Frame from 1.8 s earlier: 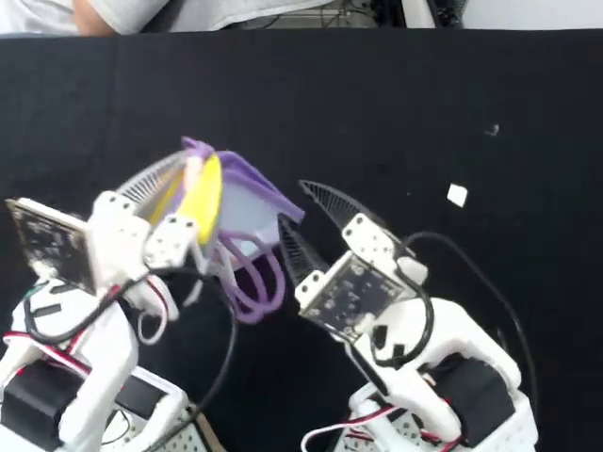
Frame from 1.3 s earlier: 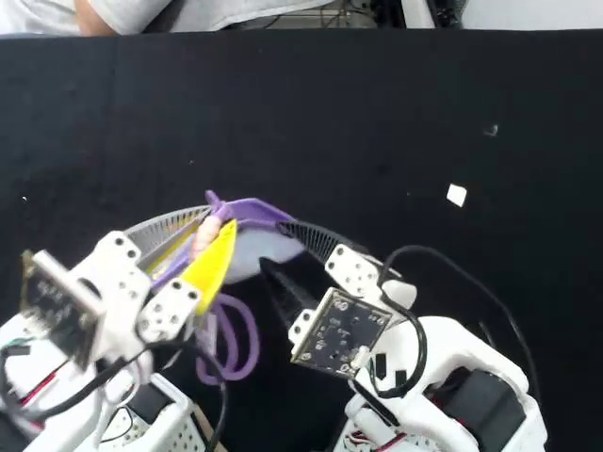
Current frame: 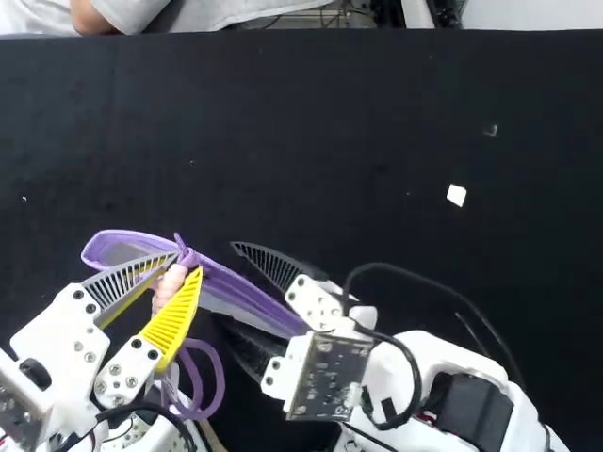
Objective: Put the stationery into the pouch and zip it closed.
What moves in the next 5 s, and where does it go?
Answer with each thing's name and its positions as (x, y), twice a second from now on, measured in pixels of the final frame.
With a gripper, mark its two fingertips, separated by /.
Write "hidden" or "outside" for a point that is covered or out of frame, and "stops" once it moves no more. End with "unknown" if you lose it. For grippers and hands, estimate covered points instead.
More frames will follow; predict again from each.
purple mesh zipper pouch: (196, 284) (191, 282) (187, 281) (187, 279) (180, 276) (157, 267) (161, 270) (156, 265) (157, 271) (160, 274) (163, 268)
left gripper: (180, 252)/(202, 266) (175, 258)/(197, 273) (170, 265)/(192, 280) (138, 259)/(161, 271) (99, 250)/(122, 258) (49, 233)/(73, 237) (62, 230)/(85, 233) (61, 229)/(83, 231) (69, 238)/(92, 241) (75, 245)/(98, 249) (67, 243)/(91, 247)
right gripper: (211, 315)/(231, 243) (199, 300)/(213, 254) (187, 285)/(195, 265) (193, 283)/(201, 263) (196, 279)/(205, 260) (191, 270)/(200, 257) (178, 264)/(189, 247) (142, 284)/(160, 232) (127, 273)/(142, 237) (132, 261)/(143, 245) (158, 261)/(167, 248)

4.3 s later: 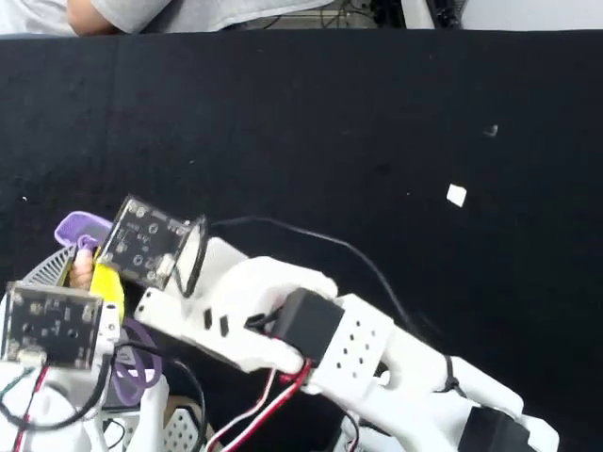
purple mesh zipper pouch: (158, 277) (164, 270) (158, 266) (155, 266) (150, 264) (142, 256) (153, 256) (155, 266) (151, 266) (146, 247) (156, 232)
left gripper: (76, 245)/(99, 249) (72, 246)/(96, 249) (55, 236)/(78, 240) (73, 258)/(96, 262) (67, 229)/(91, 231) (67, 192)/(92, 195) (74, 199)/(99, 203) (98, 202)/(123, 208) (106, 202)/(132, 207) (104, 202)/(130, 208) (114, 169)/(139, 176)
right gripper: (121, 261)/(132, 243) (150, 261)/(159, 248) (167, 261)/(174, 248) (155, 261)/(164, 248) (151, 261)/(161, 247) (160, 258)/(170, 244) (188, 282)/(200, 261) (174, 287)/(203, 237) (151, 297)/(172, 247) (124, 281)/(143, 238) (179, 269)/(203, 220)

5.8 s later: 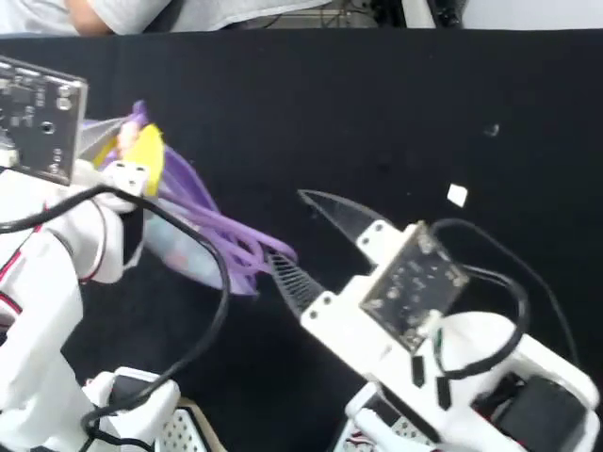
purple mesh zipper pouch: (171, 209) (191, 228) (223, 226) (258, 206) (253, 205) (221, 200) (242, 196) (241, 198) (210, 235) (175, 290) (178, 296)
left gripper: (130, 117)/(154, 124) (163, 123)/(188, 131) (195, 121)/(221, 127) (229, 119)/(257, 122) (241, 124)/(267, 126) (211, 113)/(236, 106) (213, 106)/(238, 102) (210, 110)/(236, 105) (179, 125)/(217, 125) (121, 175)/(175, 186) (68, 211)/(125, 215)
right gripper: (267, 251)/(299, 191) (284, 272)/(316, 208) (275, 294)/(315, 207) (256, 295)/(312, 185) (267, 276)/(330, 180) (261, 275)/(318, 191) (267, 279)/(325, 201) (261, 265)/(300, 226) (267, 243)/(285, 222) (297, 245)/(307, 220) (328, 240)/(340, 214)

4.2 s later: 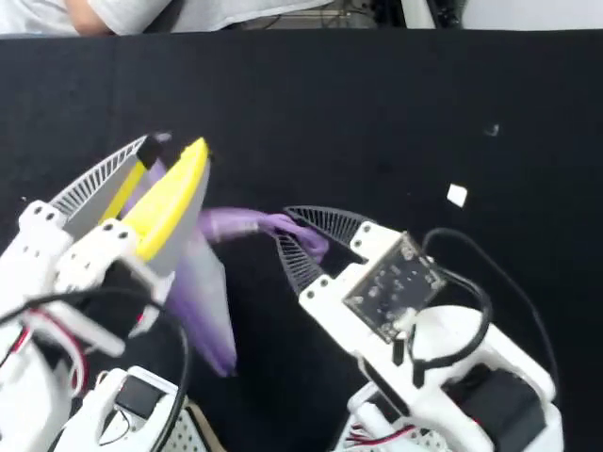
purple mesh zipper pouch: (184, 266) (170, 306) (184, 290) (234, 276) (285, 266) (264, 266) (226, 264) (207, 259) (187, 254) (168, 250) (196, 243)
left gripper: (153, 136)/(203, 139) (100, 201)/(157, 218) (47, 218)/(104, 214) (43, 218)/(87, 206) (127, 241)/(166, 240) (201, 279)/(236, 302) (216, 296)/(252, 324) (200, 286)/(238, 309) (184, 276)/(224, 295) (169, 266)/(210, 281) (145, 266)/(189, 276)
right gripper: (275, 231)/(285, 208) (312, 254)/(321, 228) (338, 231)/(352, 205) (369, 214)/(383, 185) (343, 164)/(361, 136) (264, 122)/(281, 96) (170, 120)/(188, 92) (176, 111)/(193, 83) (182, 103)/(197, 75) (188, 95)/(201, 66) (227, 91)/(242, 63)

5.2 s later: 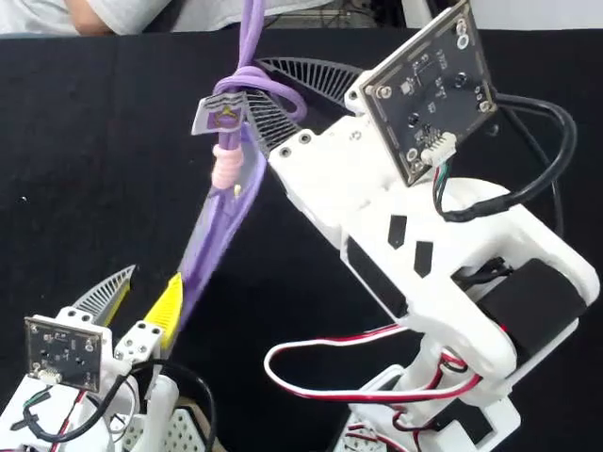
purple mesh zipper pouch: (207, 240) (227, 242) (212, 247) (270, 225) (330, 227) (265, 218) (230, 243) (212, 269) (195, 265) (168, 255) (128, 275)
left gripper: (136, 266)/(180, 274) (186, 291)/(224, 320) (204, 305)/(239, 339) (204, 307)/(238, 341) (204, 307)/(238, 341) (204, 307)/(238, 341) (203, 308)/(238, 341) (200, 305)/(236, 335) (166, 279)/(207, 298) (124, 248)/(166, 254) (131, 248)/(167, 254)
right gripper: (243, 89)/(258, 61) (218, 105)/(235, 74) (228, 81)/(244, 50) (312, 38)/(330, 6) (345, 39)/(362, 4) (284, 48)/(296, 15) (213, 85)/(225, 47) (188, 110)/(199, 71) (184, 135)/(194, 94) (210, 127)/(220, 94) (246, 103)/(257, 85)

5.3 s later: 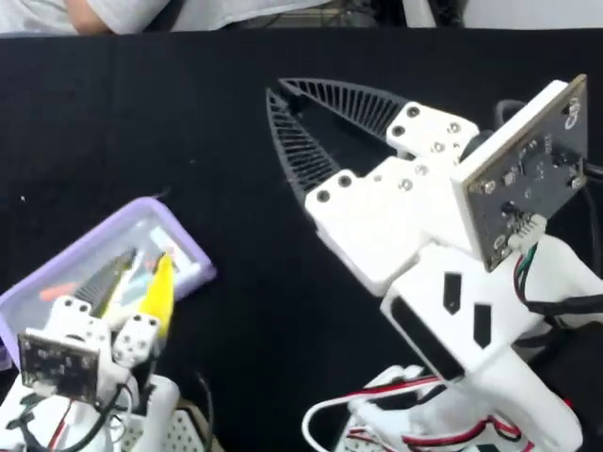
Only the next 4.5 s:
left gripper: (136, 249)/(168, 254) (44, 278)/(84, 260) (3, 319)/(20, 300) outside outside outside outside outside outside outside
right gripper: (268, 89)/(280, 80) (235, 121)/(245, 112) (199, 163)/(207, 154) (183, 184)/(191, 175) (184, 193)/(192, 184) (186, 205)/(194, 196) (189, 211)/(198, 202) stops

